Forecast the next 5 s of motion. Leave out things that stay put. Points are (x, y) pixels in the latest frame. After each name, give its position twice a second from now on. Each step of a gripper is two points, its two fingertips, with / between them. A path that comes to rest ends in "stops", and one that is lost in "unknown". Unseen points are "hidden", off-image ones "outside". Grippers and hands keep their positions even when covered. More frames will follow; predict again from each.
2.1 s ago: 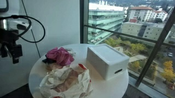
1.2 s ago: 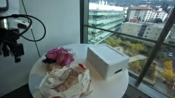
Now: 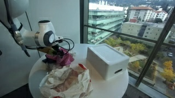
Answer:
magenta cloth: (60, 56) (60, 56) (61, 57) (63, 53) (66, 44) (62, 38) (49, 38) (40, 50) (50, 56) (58, 63) (63, 70)
gripper: (62, 58)/(54, 56) (65, 57)/(58, 56) (63, 58)/(60, 57) (58, 52)/(58, 52) (61, 38)/(60, 37) (62, 20)/(61, 19) (49, 17)/(49, 16) (35, 19)/(35, 19) (52, 35)/(52, 34) (63, 48)/(63, 47) (65, 53)/(64, 53)

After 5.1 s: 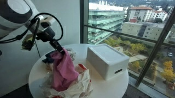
magenta cloth: (63, 71) (64, 75) (64, 78) (65, 81) (64, 80) (63, 82) stops
gripper: (64, 53)/(64, 53) (62, 66)/(62, 66) (63, 80)/(63, 80) (65, 82)/(64, 81) (67, 75)/(61, 72) (56, 70)/(47, 65) (51, 60)/(41, 58) (52, 58)/(43, 57) (56, 57)/(48, 58) (56, 59)/(51, 60) (55, 54)/(53, 55)

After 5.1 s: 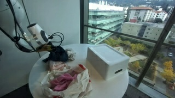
navy garment: (57, 55) (63, 47) (70, 38) (78, 33) (63, 32) (43, 42) (56, 45) (63, 44) (65, 42) (66, 46) (68, 57)
gripper: (55, 53)/(54, 53) (62, 37)/(61, 37) (71, 22)/(70, 22) (70, 7)/(69, 7) outside outside outside outside (59, 4)/(58, 4) (63, 15)/(63, 15) (64, 34)/(64, 34)

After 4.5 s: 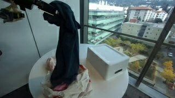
navy garment: (66, 46) (67, 56) (68, 66) (68, 74) (69, 80) (71, 85) (73, 86) (73, 84) stops
white and red plastic bag: (67, 83) (67, 84) (67, 84) (67, 84) (68, 85) (69, 87) (71, 88) stops
gripper: (63, 15)/(63, 15) (64, 32)/(64, 32) (66, 52)/(66, 51) (63, 61)/(62, 61) (61, 74)/(60, 73) (65, 83)/(64, 82) (68, 84)/(65, 81) (69, 69)/(63, 64) (58, 62)/(50, 60) (54, 63)/(46, 61) (55, 65)/(47, 64)

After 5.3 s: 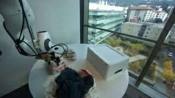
navy garment: (73, 83) (73, 83) (73, 83) (73, 83) (73, 83) (73, 83) (73, 84) (73, 84) (73, 85) (73, 86) (73, 87)
pale peach cloth: (57, 66) (57, 65) (59, 62) (61, 58) (60, 58) (59, 58) (62, 66) (68, 77) (70, 82) (70, 83) (69, 84)
gripper: (58, 65)/(50, 65) (57, 66)/(53, 66) (57, 63)/(56, 63) (62, 51)/(61, 51) (68, 40)/(67, 40) (59, 43)/(59, 43) (63, 60)/(63, 60) (71, 71)/(70, 70) (73, 79)/(73, 78) (69, 86)/(68, 85) (75, 81)/(70, 76)

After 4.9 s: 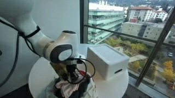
navy garment: (73, 87) (73, 87) (72, 87) (72, 87) (72, 87) (72, 87) (73, 87) (73, 87) (74, 87) (73, 87) (70, 84)
pale peach cloth: (69, 84) (69, 84) (70, 83) (70, 82) (70, 82) (70, 82) (70, 83) (70, 83) (71, 84) (70, 83) (66, 79)
white and red plastic bag: (71, 89) (71, 89) (71, 88) (71, 88) (71, 88) (71, 88) (72, 88) (72, 88) (72, 89) (72, 88) (68, 84)
gripper: (73, 83)/(70, 79) (70, 72)/(63, 67) (61, 70)/(53, 65) (56, 74)/(49, 69) (53, 80)/(46, 75) (53, 86)/(46, 79) (57, 81)/(53, 78) (59, 81)/(58, 80) (60, 85)/(59, 83) (53, 81)/(53, 81) (50, 72)/(50, 72)

